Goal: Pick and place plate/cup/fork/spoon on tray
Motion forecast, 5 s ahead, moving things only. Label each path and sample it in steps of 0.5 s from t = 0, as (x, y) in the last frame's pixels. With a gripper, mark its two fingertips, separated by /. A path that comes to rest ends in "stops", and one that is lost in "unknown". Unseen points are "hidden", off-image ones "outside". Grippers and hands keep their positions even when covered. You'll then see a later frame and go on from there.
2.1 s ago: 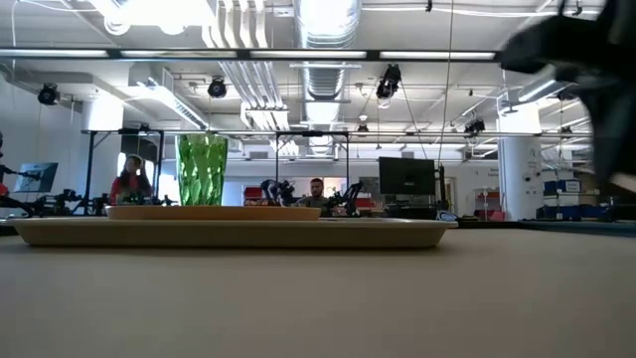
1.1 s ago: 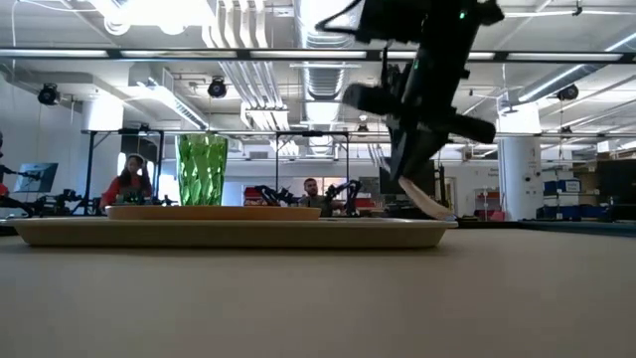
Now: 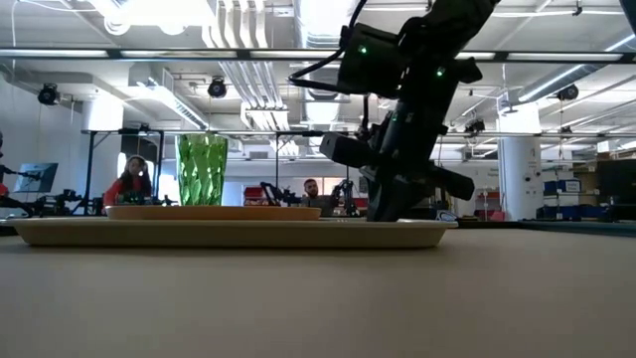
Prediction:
robot's right gripper: (377, 237)/(379, 237) (383, 239)/(385, 240) (388, 236)/(390, 237) (390, 237)/(392, 238) (387, 237)/(394, 238) (377, 227)/(383, 228) (388, 227)/(394, 228) (384, 235)/(391, 236) (384, 233)/(390, 235) (378, 230)/(395, 235) (344, 193)/(360, 198)

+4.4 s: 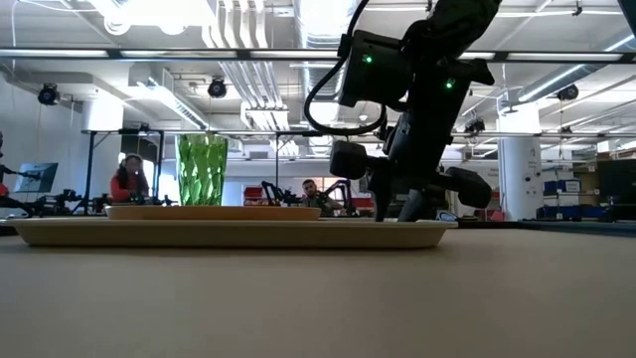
robot's right gripper: (379, 231)/(394, 235) (354, 204)/(372, 210) (344, 200)/(354, 203) (340, 212)/(361, 218) (331, 209)/(351, 215) (332, 209)/(353, 216) (345, 223)/(365, 228) (347, 231)/(367, 238) (350, 232)/(355, 234) (346, 229)/(346, 229) (337, 216)/(337, 216)

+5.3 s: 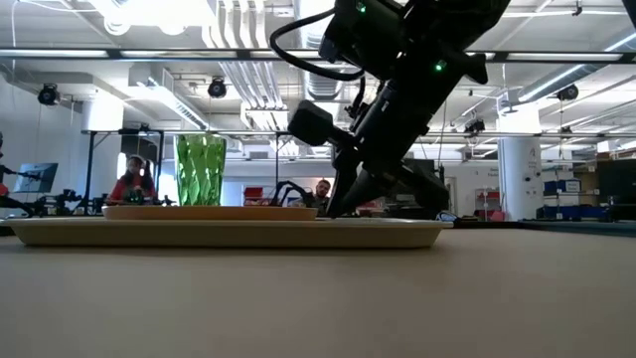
orange plate: (210, 214) (210, 214) (210, 214) (210, 214) (210, 214) (210, 214) (210, 214) (210, 214) (210, 214) (204, 214) (192, 214)
robot's left gripper: outside outside outside (221, 46)/(221, 45) (289, 93)/(289, 93) (329, 145)/(329, 145) (335, 184)/(335, 184) (329, 203)/(329, 203) (319, 207)/(319, 207) (302, 215)/(302, 215) (306, 216)/(306, 216)
robot's right gripper: (330, 213)/(330, 213) (331, 214)/(331, 214) (302, 123)/(302, 123) outside outside outside outside outside stops

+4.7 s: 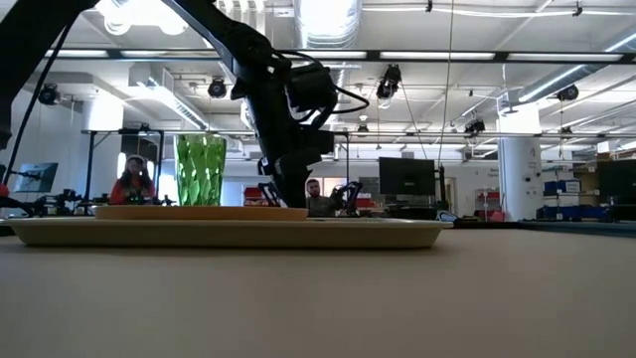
orange plate: (201, 214) (187, 214) (183, 214) stops
robot's left gripper: (303, 216)/(303, 216) (313, 224)/(313, 224) (343, 207)/(343, 207) (340, 185)/(340, 185) (288, 13)/(288, 13) outside outside outside stops
robot's right gripper: outside outside outside outside (374, 3)/(374, 3) (296, 54)/(296, 54) (285, 135)/(289, 141) (287, 181)/(285, 186) (279, 172)/(275, 179) (283, 179)/(275, 186) (285, 189)/(277, 194)

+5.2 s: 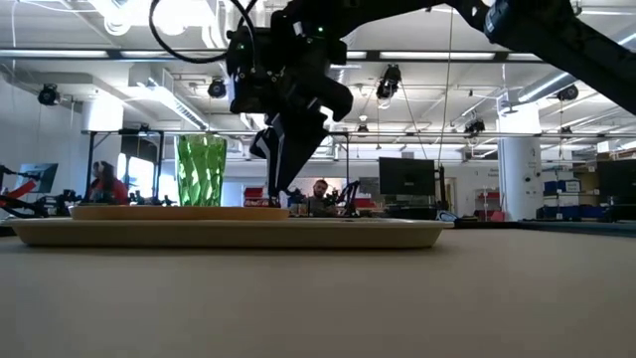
orange plate: (180, 214) (187, 214) (194, 214) (201, 214) (207, 214) stops
robot's left gripper: outside outside outside outside outside outside (134, 85)/(134, 85) (89, 120)/(89, 120) (110, 123)/(110, 123) (116, 105)/(116, 105) (142, 87)/(142, 87)
robot's right gripper: (281, 185)/(275, 191) (285, 193)/(278, 199) (296, 216)/(289, 221) (301, 211)/(295, 217) (274, 139)/(270, 147) (305, 4)/(305, 4) outside outside outside (401, 86)/(401, 86) (429, 181)/(429, 181)

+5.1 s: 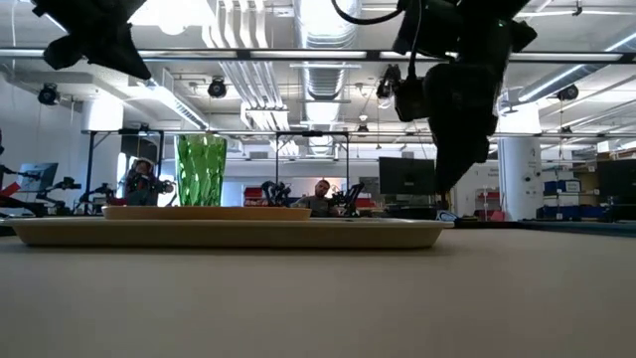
orange plate: (207, 214) (207, 214) (212, 214) (236, 214) (259, 214) (283, 215) (291, 215) stops
beige tray: (228, 233) (228, 233) (234, 233) (266, 235) (297, 236) (327, 237) (342, 238) stops
green translucent cup: (200, 175) (200, 175) (203, 175) (221, 173) (233, 172) (244, 171) (254, 170) stops
robot's left gripper: (149, 82)/(149, 82) (146, 75)/(146, 75) (145, 74)/(145, 74) (145, 74)/(145, 74) (145, 74)/(145, 74) (146, 75)/(146, 75) (146, 75)/(146, 75) (147, 75)/(147, 75) (143, 78)/(143, 78) (136, 80)/(136, 80) (137, 73)/(137, 73)
robot's right gripper: (436, 189)/(436, 189) (415, 195)/(415, 195) (429, 234)/(429, 234) (486, 246)/(486, 246) (521, 252)/(521, 252) (572, 245)/(572, 245) (605, 249)/(605, 249) (549, 209)/(549, 209) outside outside (448, 80)/(448, 80)

